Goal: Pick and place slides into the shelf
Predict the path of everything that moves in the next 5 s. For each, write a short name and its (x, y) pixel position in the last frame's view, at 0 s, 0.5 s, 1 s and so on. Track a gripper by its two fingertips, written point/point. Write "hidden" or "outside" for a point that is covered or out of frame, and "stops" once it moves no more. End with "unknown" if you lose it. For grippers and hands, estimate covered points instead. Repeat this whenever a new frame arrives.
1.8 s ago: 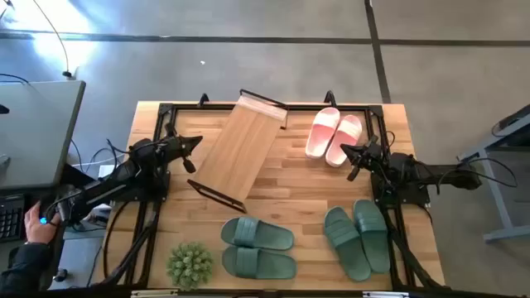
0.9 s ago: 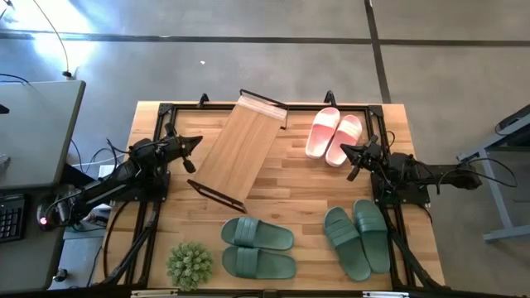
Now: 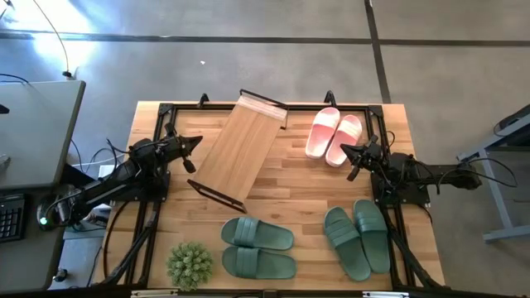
robot's left gripper: (203, 138)/(203, 138) (201, 137)/(201, 138) (157, 128)/(157, 128) (153, 129)/(153, 129) (166, 136)/(166, 136) (171, 143)/(171, 143) stops
robot's right gripper: (340, 145)/(340, 145) (344, 140)/(344, 140) (368, 126)/(368, 126) (364, 107)/(365, 107) (344, 108)/(350, 101) (334, 125)/(340, 120) (327, 129)/(331, 124) stops

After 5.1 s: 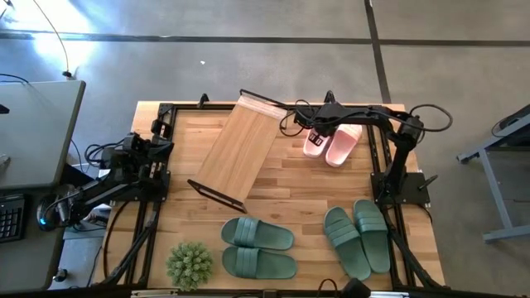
pink slide sandal: (320, 132) (322, 131) (324, 130) (330, 131) (323, 168) (295, 183) (280, 185) (275, 187) (270, 189) stops
robot's right gripper: (328, 126)/(331, 121) (331, 124)/(332, 122) (333, 120)/(333, 120) (339, 118)/(339, 118) (319, 153)/(319, 153) (288, 166)/(288, 166) (269, 172)/(269, 172) (261, 173)/(261, 173) (256, 178)/(255, 174) (258, 179)/(257, 171) (262, 182)/(262, 174)

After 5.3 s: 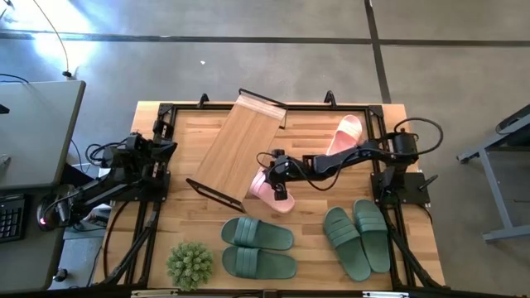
pink slide sandal: (269, 190) (268, 187) (267, 186) (267, 187) (262, 188) (258, 190) (257, 191) (257, 191) (256, 191) (254, 189) (249, 186)
robot's right gripper: (263, 180)/(262, 173) (266, 184)/(266, 177) (291, 175)/(292, 173) (279, 178)/(279, 178) (264, 179)/(264, 179) (262, 179)/(262, 179) (270, 188)/(270, 188) (287, 209)/(287, 209) (280, 213)/(280, 213) (277, 206)/(277, 206) (274, 195)/(274, 195)

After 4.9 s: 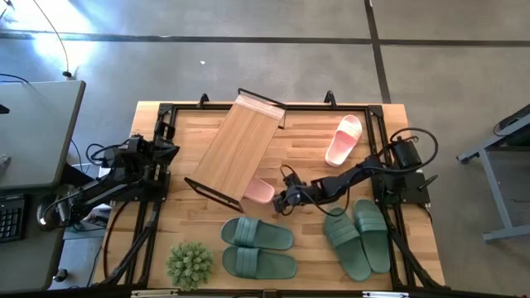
pink slide sandal: (344, 140) (344, 140) (344, 140) (344, 140) (344, 140) (344, 140) (344, 140) (338, 136) (328, 131) (324, 156) (309, 168)
robot's right gripper: (275, 197)/(275, 197) (272, 191)/(272, 191) (295, 172)/(295, 172) (328, 149)/(331, 147) (339, 145)/(348, 138) (345, 142)/(352, 135) (348, 138)/(355, 131) (349, 131)/(349, 131) (336, 118)/(336, 118) (321, 140)/(321, 140) (292, 158)/(292, 158)

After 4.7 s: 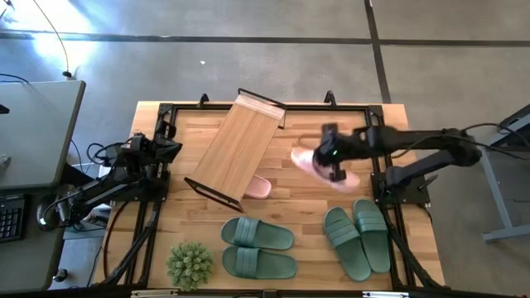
pink slide sandal: (324, 168) (302, 169) (284, 170) (278, 173) (273, 177) stops
robot's right gripper: (317, 155)/(317, 155) (284, 161)/(284, 161) (269, 159)/(269, 159) (266, 155)/(266, 155) (257, 168)/(257, 168) (258, 165)/(258, 165) (258, 172)/(256, 168) (261, 171)/(259, 165) (271, 172)/(269, 165) (298, 170)/(298, 170) (299, 198)/(299, 198)

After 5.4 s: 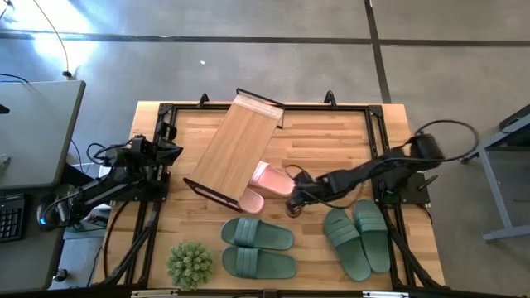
pink slide sandal: (269, 178) (269, 178) (267, 177) (252, 173) stops
robot's right gripper: (295, 198)/(295, 198) (303, 189)/(303, 189) (292, 187)/(292, 187) (277, 183)/(277, 183) (274, 178)/(274, 178) (284, 177)/(284, 177) (316, 205)/(316, 205) (350, 214)/(350, 214) (348, 230)/(348, 230) (344, 254)/(344, 252) (350, 246)/(352, 235)

